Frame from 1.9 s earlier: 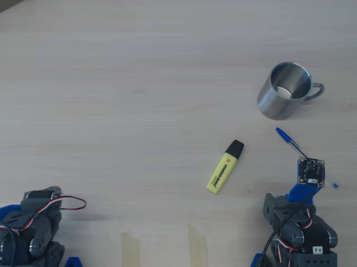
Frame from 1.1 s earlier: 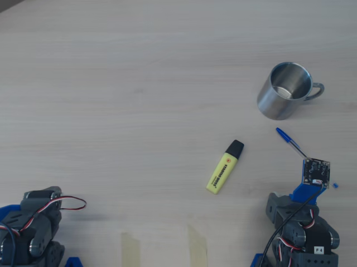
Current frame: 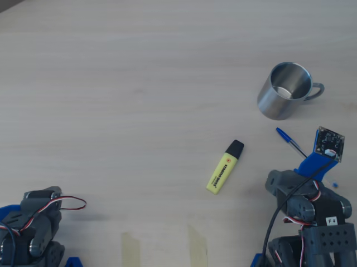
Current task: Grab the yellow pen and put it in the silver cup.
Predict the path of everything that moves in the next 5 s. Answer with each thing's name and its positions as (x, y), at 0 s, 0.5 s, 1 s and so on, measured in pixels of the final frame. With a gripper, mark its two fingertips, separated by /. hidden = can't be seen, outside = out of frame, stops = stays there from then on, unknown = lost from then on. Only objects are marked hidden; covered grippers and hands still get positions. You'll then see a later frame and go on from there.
yellow highlighter with black cap: (225, 167) (225, 167) (225, 167) (225, 167) (225, 167) (230, 172) stops
gripper: (271, 172)/(291, 160) (249, 158)/(266, 143) (227, 148)/(242, 132) (220, 142)/(234, 128) (225, 146)/(240, 133) (226, 154)/(240, 142) (220, 153)/(236, 141) (225, 158)/(241, 148) (227, 162)/(243, 152) (223, 167)/(239, 156) (223, 169)/(239, 158)

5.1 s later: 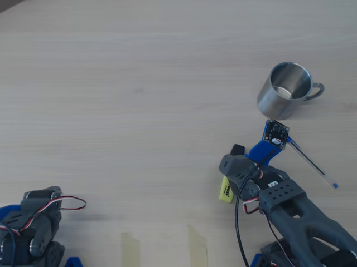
yellow highlighter with black cap: (232, 174) (232, 174) (232, 174) (232, 174) (231, 174) (230, 174) (230, 174) (227, 173) (224, 172) (226, 170) (228, 164)
gripper: (223, 169)/(239, 158) (224, 174)/(240, 162) (224, 174)/(240, 162) (225, 174)/(238, 164) (225, 175)/(232, 170) (225, 175)/(231, 171) (225, 175)/(231, 171) (224, 174)/(228, 171) (226, 174)/(229, 171) (227, 172)/(230, 169) (226, 157)/(229, 154)

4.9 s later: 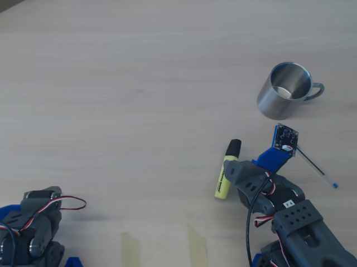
yellow highlighter with black cap: (228, 169) (225, 143) (222, 117) (242, 90) (281, 74) (300, 68) (304, 63) (309, 59) (306, 56) (302, 62) (299, 70)
gripper: (226, 159)/(229, 157) (220, 143)/(224, 140) (218, 112)/(222, 109) (239, 87)/(244, 84) (287, 72)/(293, 71) (302, 66)/(308, 66) (305, 57)/(310, 57) (309, 52)/(315, 52) (309, 53)/(314, 53) (305, 55)/(310, 55) (300, 64)/(305, 63)

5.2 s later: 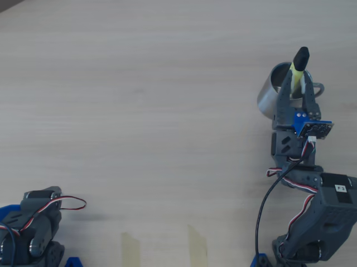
yellow highlighter with black cap: (297, 72) (295, 67) (294, 70) (295, 88) (288, 84) (285, 85) stops
gripper: (297, 68)/(301, 67) (295, 63)/(299, 62) (293, 66)/(299, 64) (288, 65)/(311, 59) (283, 67)/(311, 57) (278, 60)/(309, 49) (281, 72)/(314, 61) (284, 98)/(318, 86) (284, 122)/(317, 111) (278, 144)/(306, 132) (271, 176)/(287, 166)

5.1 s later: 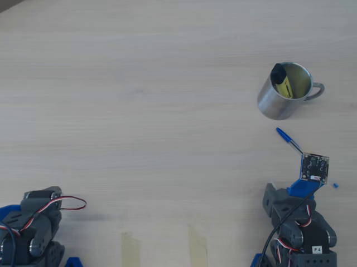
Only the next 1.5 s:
gripper: (271, 180)/(286, 170) (270, 193)/(271, 193) stops

